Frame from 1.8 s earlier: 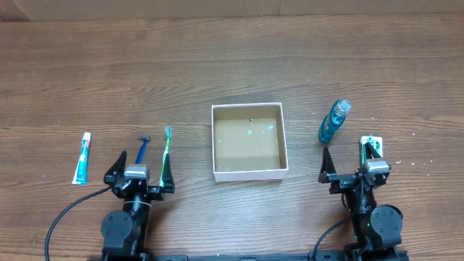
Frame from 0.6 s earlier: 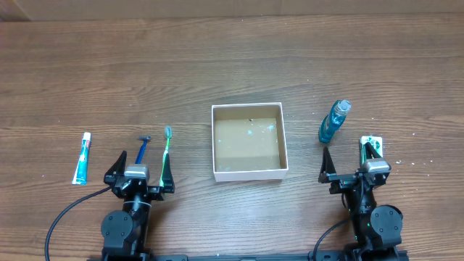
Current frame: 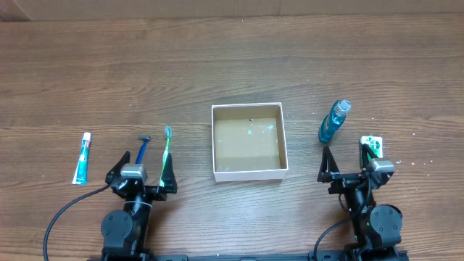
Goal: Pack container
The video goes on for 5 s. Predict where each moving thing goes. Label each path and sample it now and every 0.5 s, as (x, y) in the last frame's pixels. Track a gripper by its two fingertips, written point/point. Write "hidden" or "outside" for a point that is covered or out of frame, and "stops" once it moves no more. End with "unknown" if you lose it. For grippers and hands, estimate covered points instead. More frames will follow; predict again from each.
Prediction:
blue mouthwash bottle: (334, 121) (334, 121) (334, 121) (334, 121) (334, 121) (334, 121) (334, 121) (271, 109) (230, 125) (225, 123) (224, 123)
robot's left gripper: (130, 153)/(168, 155) (122, 147)/(164, 148) (135, 144)/(174, 141) stops
robot's right gripper: (327, 148)/(363, 146) (327, 114)/(365, 116) (326, 98)/(363, 107) (327, 95)/(365, 106) (321, 109)/(355, 120) (329, 111)/(347, 117) (332, 112)/(344, 116) (278, 100)/(293, 99) (225, 119)/(238, 117) (214, 123)/(243, 118) (339, 58)/(382, 78)

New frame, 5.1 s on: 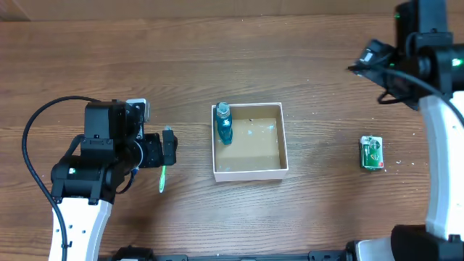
green soap packet: (371, 153) (371, 153) (371, 153) (370, 153) (349, 127) (303, 118) (257, 136) stops
green toothbrush: (165, 159) (165, 159) (165, 159) (165, 159) (165, 159) (165, 159) (165, 159) (165, 159) (165, 159) (167, 155) (179, 136)
robot's left gripper: (137, 144)/(176, 141) (136, 143)/(175, 141) (136, 143)/(175, 141) (136, 143)/(175, 141) (136, 143)/(175, 141) (136, 143)/(175, 141) (136, 143)/(175, 141) (136, 143)/(175, 141) (126, 144)/(167, 141) (143, 157)/(177, 154) (154, 162)/(169, 161)
robot's right gripper: (366, 66)/(406, 90) (364, 127)/(394, 146) (355, 142)/(387, 157) (359, 148)/(380, 157) (359, 138)/(373, 146) (272, 118)/(290, 115) (249, 133)/(265, 132) (251, 97)/(289, 94) (344, 121)/(379, 139) (337, 128)/(371, 144) (337, 128)/(371, 144)

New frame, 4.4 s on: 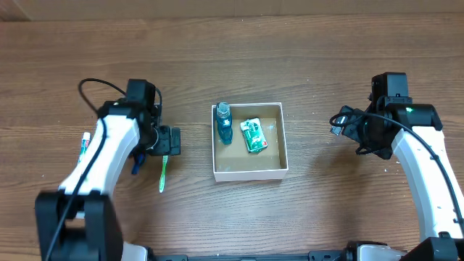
green toothbrush: (165, 159) (177, 139) (189, 120) (201, 101) (227, 129) (254, 157) (259, 162) stops
robot's left gripper: (140, 152)/(175, 149) (150, 163)/(173, 161) (162, 163)/(164, 163) (201, 111)/(204, 112) (244, 152)/(245, 153) (212, 106)/(243, 136) (117, 130)/(155, 128) (133, 155)/(166, 152) (148, 156)/(154, 156) (168, 130)/(169, 130) (242, 134)/(243, 135)

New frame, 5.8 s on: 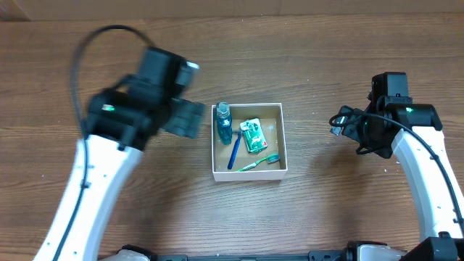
teal toothpaste tube: hidden (82, 159) (83, 158) (94, 150) (144, 111) (221, 127) (236, 146) (233, 149) stops
robot's left gripper: (157, 103)/(199, 117) (49, 158)/(83, 137) (75, 169)/(104, 151) (92, 157)/(93, 157) (116, 120)/(117, 119) (249, 130)/(249, 131) (233, 135)/(254, 156) (153, 80)/(198, 90) (92, 86)/(134, 75) (97, 127)/(144, 122) (101, 189)/(147, 184)
robot's right gripper: (337, 128)/(371, 143) (337, 128)/(371, 143) (337, 128)/(371, 144) (337, 129)/(371, 144) (337, 129)/(371, 144) (337, 128)/(371, 144) (337, 128)/(371, 144) (326, 117)/(362, 128) (310, 79)/(347, 82) (333, 120)/(373, 125) (335, 149)/(374, 153)

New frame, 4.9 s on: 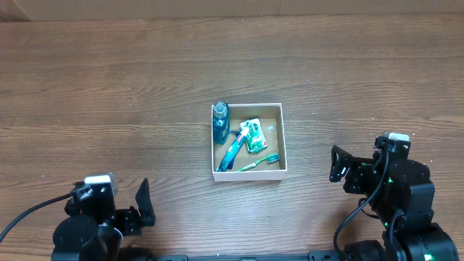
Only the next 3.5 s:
robot's left gripper: (100, 185)/(146, 181) (103, 195)/(148, 191) (103, 195)/(148, 191) (103, 195)/(148, 191) (103, 195)/(148, 191) (118, 172)/(158, 169) (132, 151)/(172, 157) (132, 151)/(172, 157)
robot's right gripper: (334, 149)/(373, 153) (335, 152)/(374, 156) (337, 146)/(376, 144) (325, 149)/(363, 145) stops

